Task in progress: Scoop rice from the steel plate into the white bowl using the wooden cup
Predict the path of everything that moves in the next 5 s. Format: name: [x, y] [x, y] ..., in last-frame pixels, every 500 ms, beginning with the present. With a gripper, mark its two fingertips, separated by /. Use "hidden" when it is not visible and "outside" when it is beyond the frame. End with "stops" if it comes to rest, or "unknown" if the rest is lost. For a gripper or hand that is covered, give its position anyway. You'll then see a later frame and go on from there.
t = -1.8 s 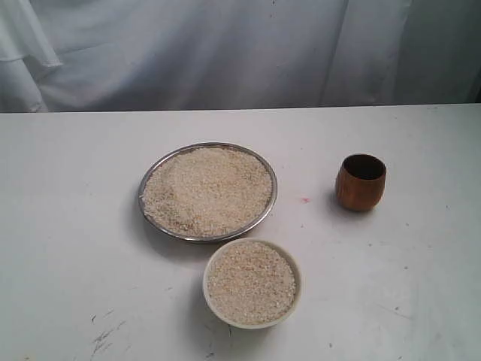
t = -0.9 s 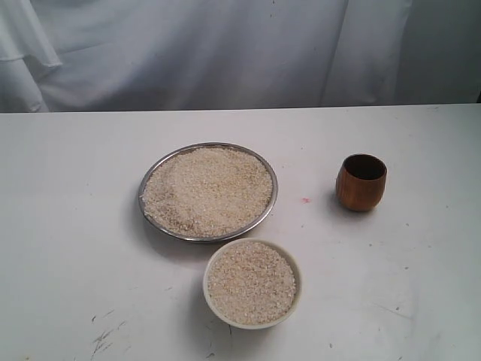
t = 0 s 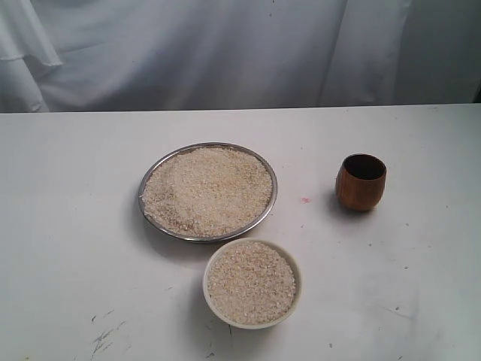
robot's right gripper: outside [434, 119]/[446, 115] [407, 154]/[417, 150] [392, 150]/[431, 144] [381, 157]/[441, 149] [360, 212]/[414, 199] [350, 209]/[398, 192] [344, 205]/[390, 189] [334, 205]/[377, 187] [334, 196]/[377, 180] [327, 191]/[370, 174]

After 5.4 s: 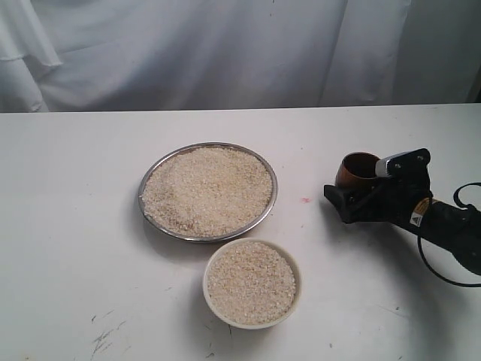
wooden cup: [359, 180] [353, 178] [348, 157] [331, 145] [308, 144] [296, 128] [284, 113] [271, 109] [257, 124] [243, 140] [248, 137]
robot's right gripper: [328, 191]/[366, 176] [324, 186]/[356, 174] [319, 177]/[351, 166] [301, 158]/[331, 139] [278, 162]/[312, 149] [283, 145]/[316, 122] [256, 141]/[288, 114] [276, 145]/[301, 103] [278, 157]/[292, 109] [252, 165]/[256, 118] [267, 160]/[265, 115]

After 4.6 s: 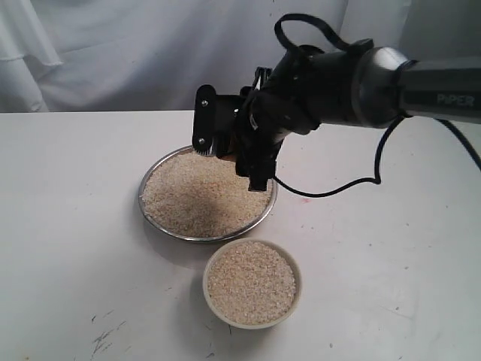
wooden cup: [240, 143] [250, 135] [259, 128] [245, 133] [250, 139] [245, 155] [238, 168] [228, 172] [226, 173] [224, 174] [223, 176]
robot's right gripper: [249, 164]/[251, 118] [264, 153]/[264, 108] [259, 148]/[270, 105] [257, 145]/[249, 103] [268, 139]/[247, 102] [264, 151]/[235, 123] [254, 155]/[224, 128] [250, 165]/[222, 136] [248, 169]/[221, 139] [243, 173]/[218, 142] [239, 178]/[215, 146]

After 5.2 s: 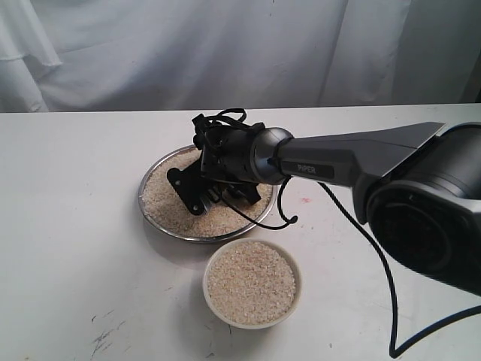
wooden cup: [222, 177] [219, 179] [217, 180] [214, 180] [212, 181] [210, 181] [209, 181] [208, 181] [207, 179] [206, 177] [208, 173]
robot's right gripper: [237, 180]/[213, 147] [231, 185]/[210, 150] [229, 187]/[209, 151] [223, 191]/[204, 155] [220, 193]/[203, 156] [218, 197]/[199, 161] [216, 199]/[197, 163] [215, 201]/[199, 164] [214, 201]/[204, 162] [212, 203]/[206, 164] [212, 203]/[210, 165]

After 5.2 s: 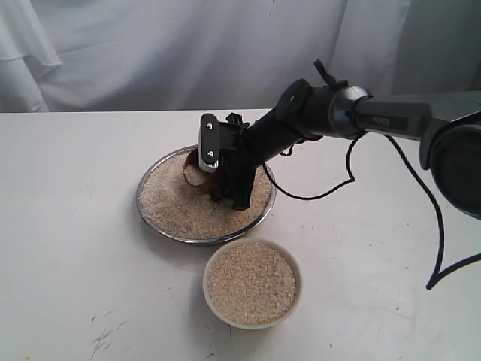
wooden cup: [208, 171] [212, 131] [210, 86] [217, 78] [234, 102] [234, 112] [241, 117] [256, 132] [271, 150] [270, 193] [276, 201]
robot's right gripper: [211, 196]/[210, 157] [210, 162]/[214, 123] [204, 124]/[218, 87] [202, 113]/[227, 84] [223, 143]/[248, 112] [222, 139]/[252, 105] [229, 147]/[259, 110] [247, 154]/[279, 117] [260, 183]/[292, 140] [267, 227]/[290, 176] [277, 238]/[294, 182]

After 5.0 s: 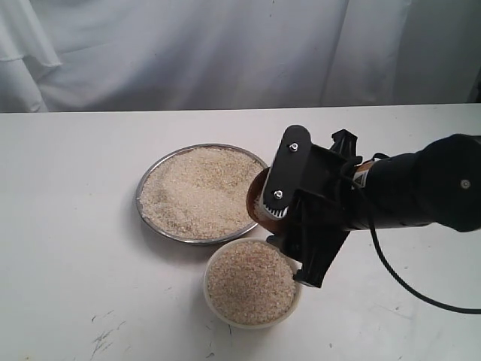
wooden cup: [276, 201] [280, 208] [285, 221] [291, 231] [287, 238] [285, 242] [282, 245] [280, 244] [280, 238] [281, 226] [282, 218]
robot's right gripper: [277, 238]/[294, 182] [289, 238]/[298, 179] [291, 255]/[292, 193] [306, 251]/[293, 191] [316, 263]/[293, 207] [310, 261]/[285, 206] [320, 257]/[293, 204] [314, 254]/[286, 200] [315, 248]/[284, 195] [310, 236]/[275, 187] [314, 225]/[275, 178]

